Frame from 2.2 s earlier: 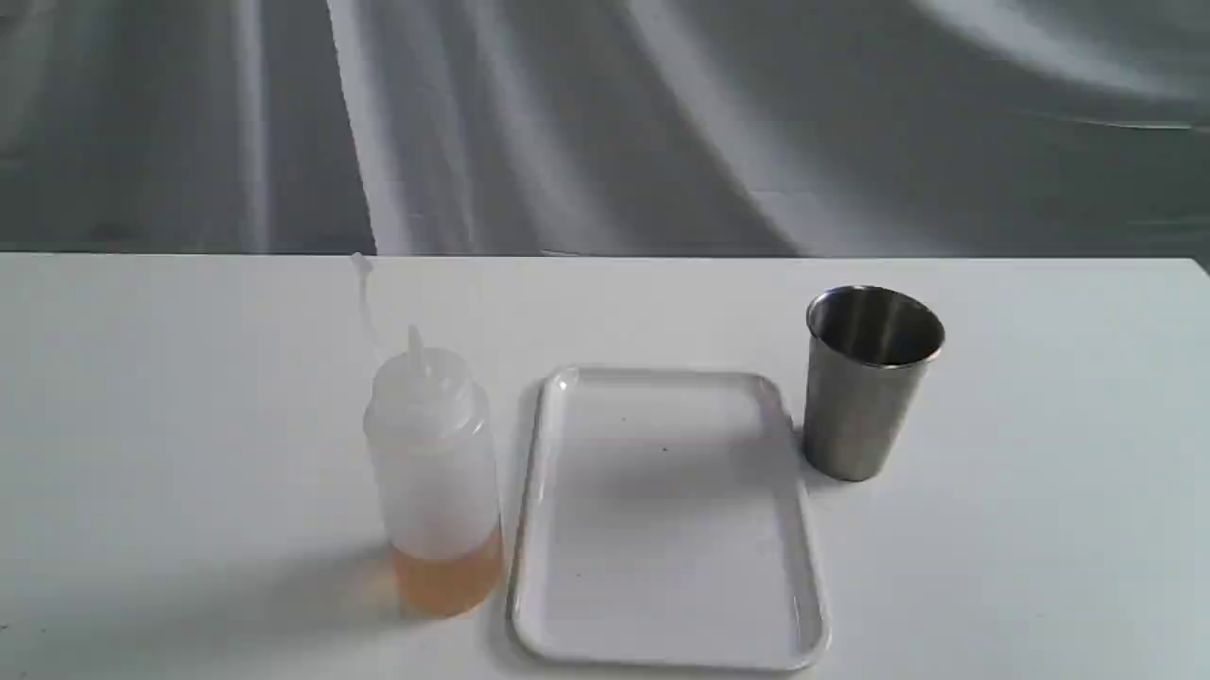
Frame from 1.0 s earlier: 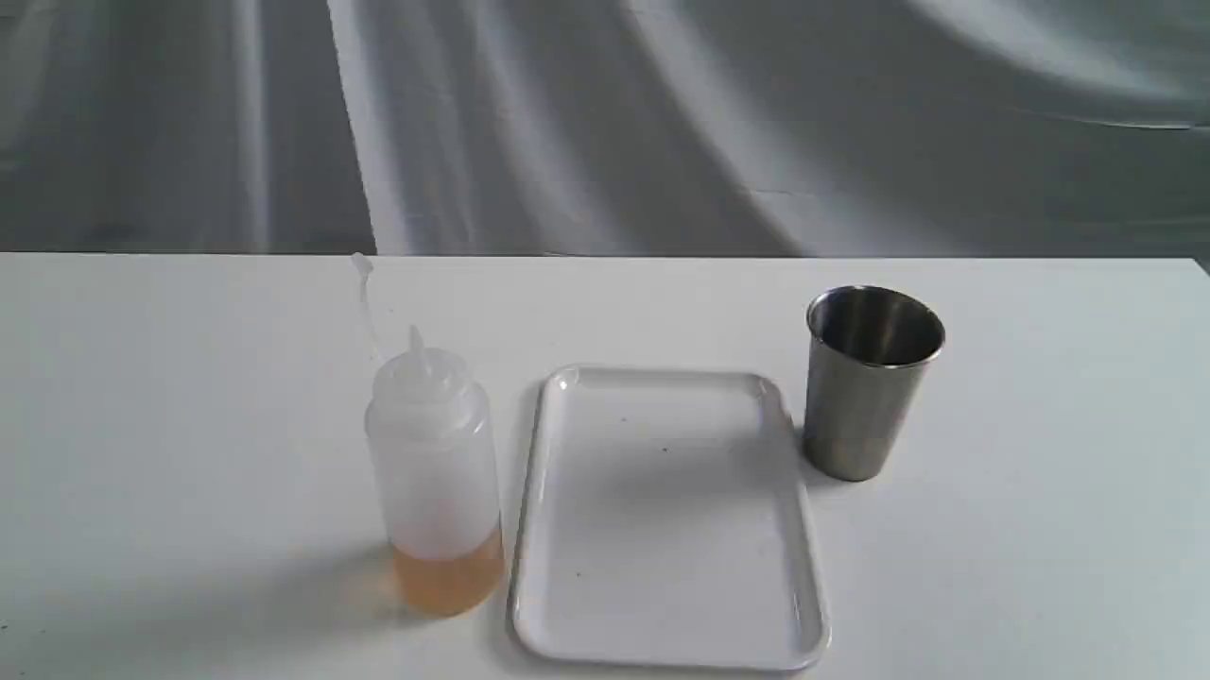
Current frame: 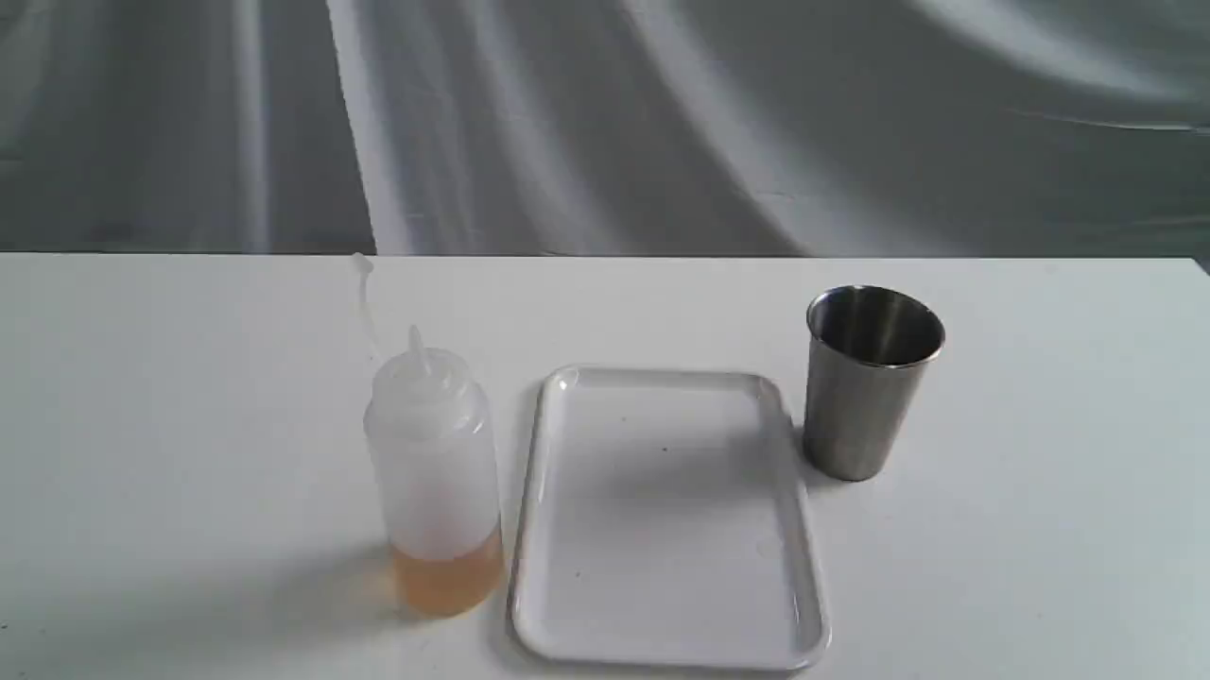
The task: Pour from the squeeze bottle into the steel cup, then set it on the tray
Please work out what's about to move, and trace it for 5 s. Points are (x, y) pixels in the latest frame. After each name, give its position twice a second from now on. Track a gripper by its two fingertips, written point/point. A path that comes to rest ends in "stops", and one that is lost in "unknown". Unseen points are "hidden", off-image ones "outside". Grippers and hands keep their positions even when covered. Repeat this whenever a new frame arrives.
robot's right gripper: outside (705, 219)/(705, 219) (583, 511)/(583, 511) (545, 548)/(545, 548) (515, 524)/(515, 524) (495, 569)/(544, 521) (459, 603)/(573, 491) (421, 548)/(536, 445) (390, 536)/(501, 440) (363, 528)/(475, 442) (359, 552)/(450, 480)

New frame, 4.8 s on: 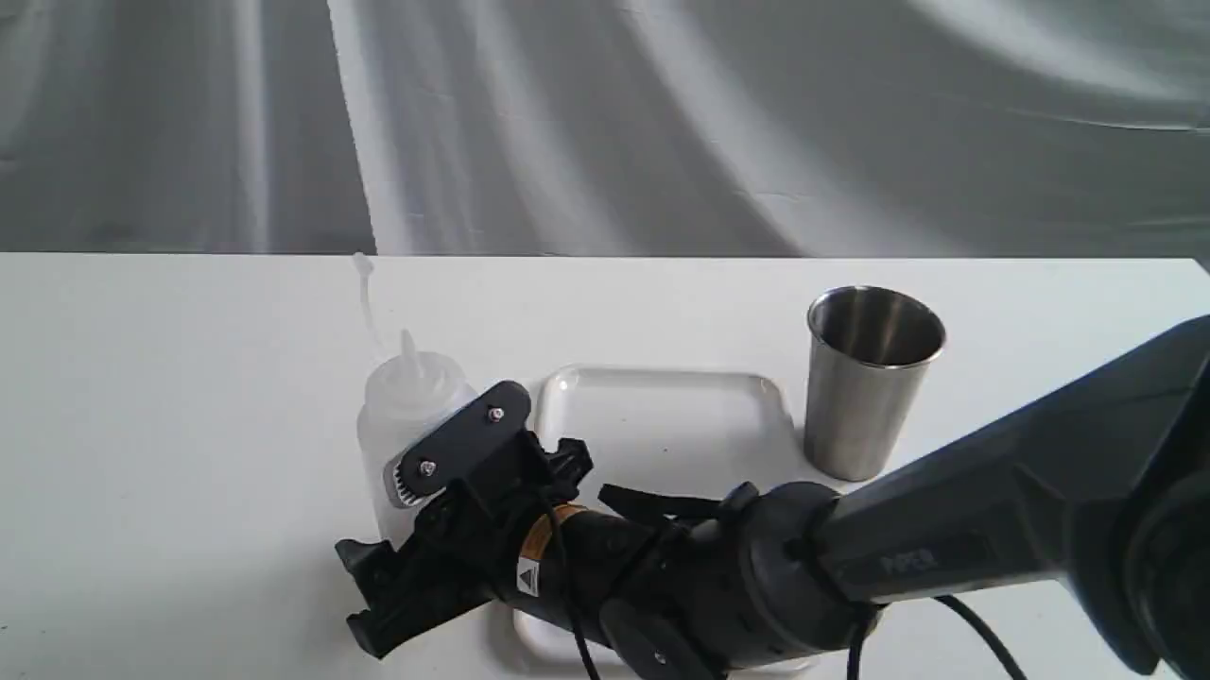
translucent squeeze bottle with amber liquid: (429, 484) (412, 487) (408, 397) (684, 302) (1026, 205) (1125, 209) (1126, 245) (1118, 266) (1102, 280) (1085, 295) (1091, 275)
robot's right gripper: (353, 554)/(456, 472) (363, 548)/(446, 481) (364, 468)/(457, 401) (643, 389)/(736, 315) (1063, 278)/(1198, 186) (1135, 295)/outside (1150, 323)/outside (1141, 364)/outside (1111, 378)/(1167, 279) (1119, 365)/(1172, 265) (1150, 360)/(1189, 254)

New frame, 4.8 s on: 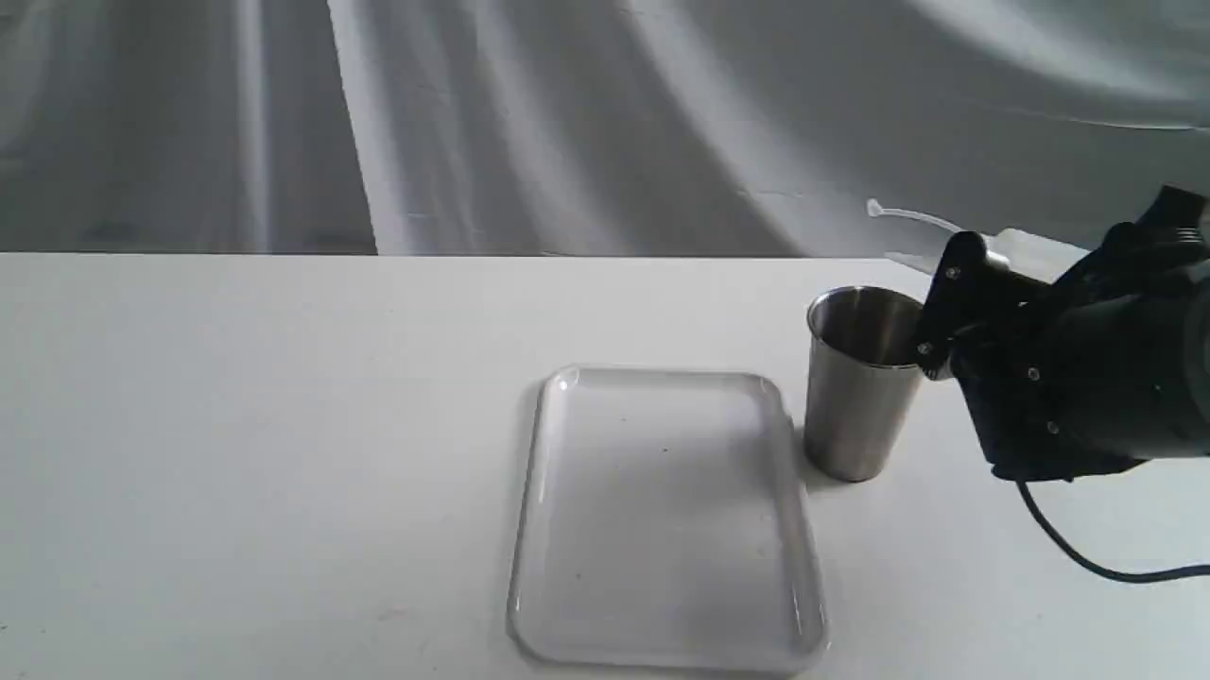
translucent squeeze bottle with amber liquid: (1081, 298) (1104, 240) (1097, 246) (1099, 245) (1102, 244) (1102, 245) (1093, 243) (1111, 237) (1149, 220) (1193, 131) (972, 53)
robot's right gripper: (1121, 366)/(1170, 265) (1172, 301)/(1207, 190) (1187, 284)/(1189, 170) (1194, 270)/(1173, 159) (1197, 269)/(1165, 159) (1202, 268)/(1161, 160) (1186, 269)/(1161, 158) (1154, 299)/outside (1140, 312)/outside (1163, 165)/outside outside

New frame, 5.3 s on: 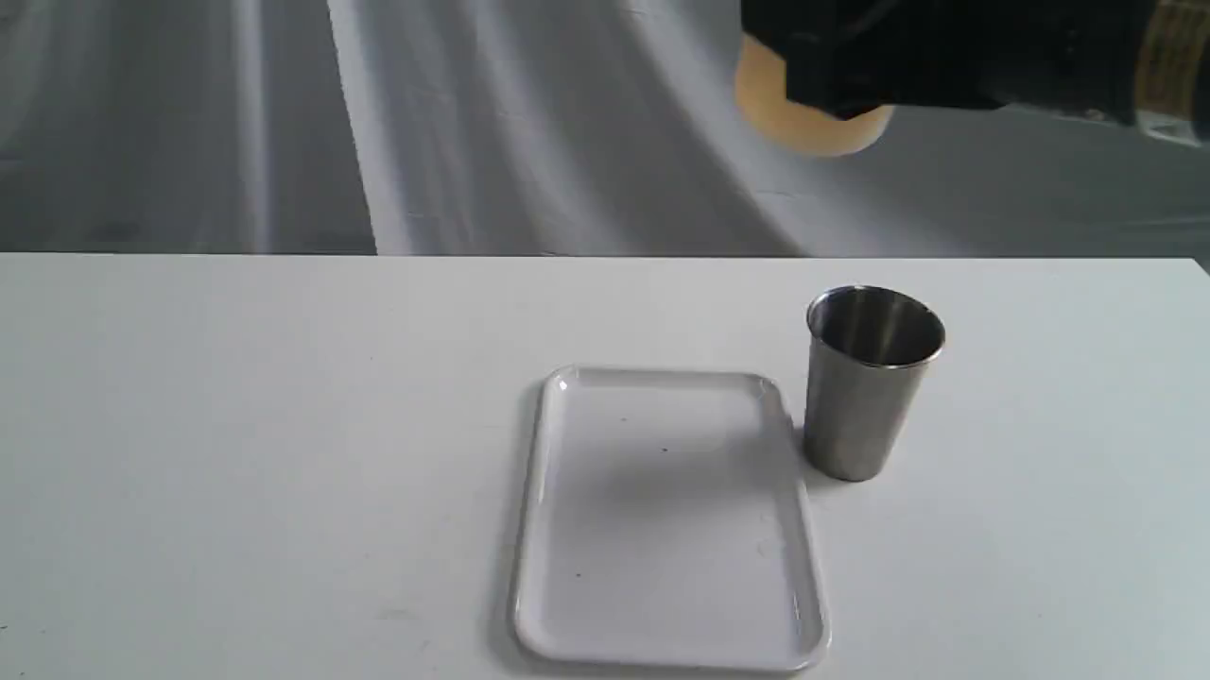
translucent squeeze bottle with amber liquid: (819, 15) (757, 134) (695, 276) (652, 382) (650, 401) (649, 420) (649, 434) (650, 443) (648, 448) (651, 448) (661, 448)
robot's right gripper: outside (676, 146)/(775, 125) (641, 361)/(722, 310) (589, 461)/(665, 401) (593, 467)/(668, 410) (599, 464)/(674, 404) (610, 490)/(680, 426) (612, 498)/(681, 432) (610, 507)/(677, 441) stops

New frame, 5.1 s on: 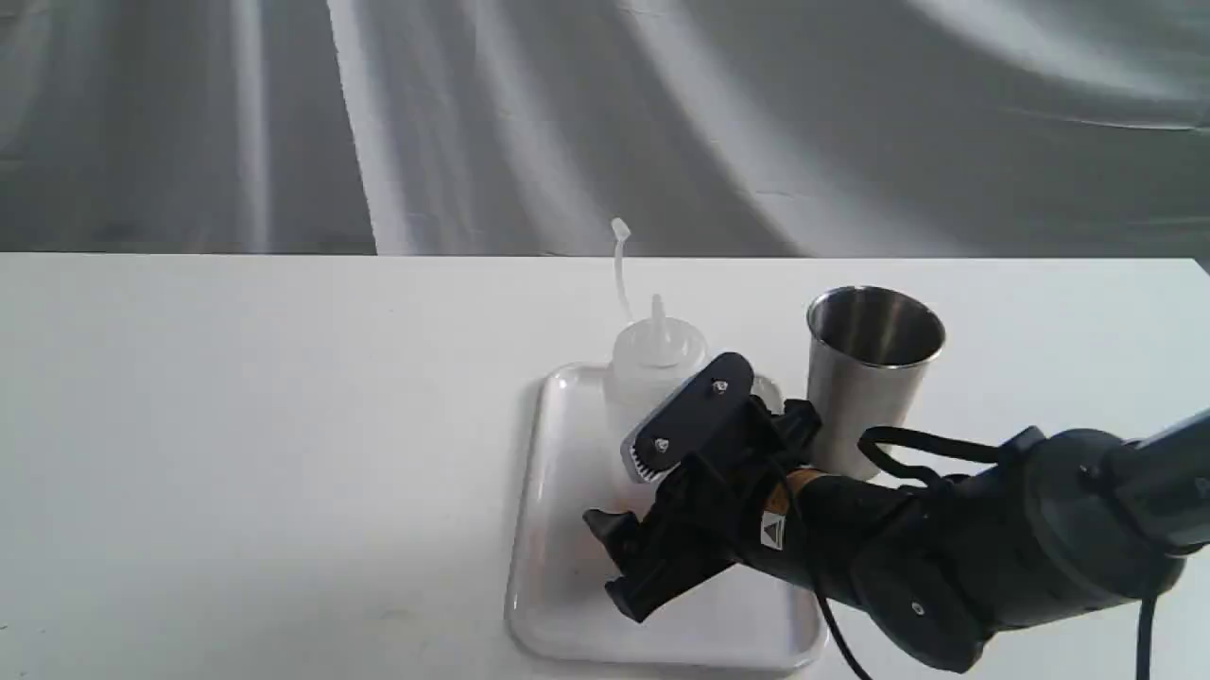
robot's right gripper: (601, 520)/(684, 438) (595, 506)/(688, 416) (610, 405)/(716, 310) (759, 290)/(918, 170) outside outside outside outside outside outside outside

